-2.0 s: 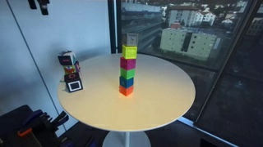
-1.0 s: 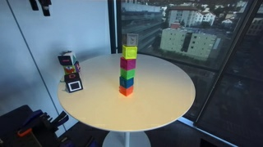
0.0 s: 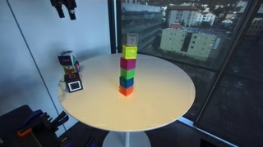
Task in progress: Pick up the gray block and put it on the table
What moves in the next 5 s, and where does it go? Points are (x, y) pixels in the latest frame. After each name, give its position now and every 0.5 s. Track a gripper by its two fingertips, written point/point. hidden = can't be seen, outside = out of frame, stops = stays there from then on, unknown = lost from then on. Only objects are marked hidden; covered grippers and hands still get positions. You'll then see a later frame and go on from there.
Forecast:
gripper: (73, 20)/(63, 18) (88, 19)/(79, 19) (97, 19)/(89, 20) (103, 20)/(95, 20) (108, 23)/(101, 24) (117, 26)/(109, 27) (126, 26)/(117, 28) (133, 24)/(123, 27) (133, 27)/(124, 29) stops

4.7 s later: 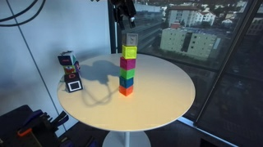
gray block: (130, 40) (130, 40) (130, 40) (130, 40) (130, 40) (130, 40) (130, 39) (131, 39) (132, 38) (127, 36) (121, 35)
gripper: (133, 28)/(124, 30) (133, 28)/(124, 30) (134, 28)/(125, 31) (135, 29)/(126, 32) (135, 32)/(126, 34) (136, 34)/(127, 36) (134, 38)/(127, 40) (134, 39)/(129, 40) (135, 37)/(129, 38) (130, 35)/(125, 35) (125, 36)/(119, 36)

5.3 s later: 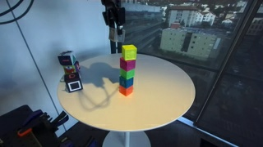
gray block: (117, 35) (111, 40) (105, 45) (101, 50) (100, 52) (100, 53) (98, 57) (98, 63) (98, 68) (99, 72) (101, 75)
gripper: (120, 35)/(114, 35) (114, 38)/(108, 38) (107, 45)/(102, 44) (104, 51)/(99, 50) (104, 52)/(98, 51) (103, 53)/(98, 52) (101, 58)/(96, 56) (101, 64)/(96, 62) (101, 69)/(96, 67) (102, 73)/(97, 71) (104, 76)/(99, 74)

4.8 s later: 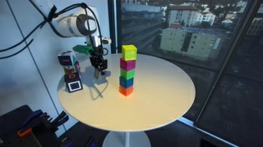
gray block: (100, 74) (102, 77) (101, 80) stops
gripper: (103, 75)/(98, 73) (105, 77)/(100, 75) (106, 77)/(99, 74) (106, 76)/(98, 73) (103, 73)/(94, 71) (99, 71)/(89, 69) (97, 66)/(86, 64) (97, 58)/(87, 56) (97, 51)/(86, 49) (96, 44)/(85, 42) (94, 40)/(83, 38)

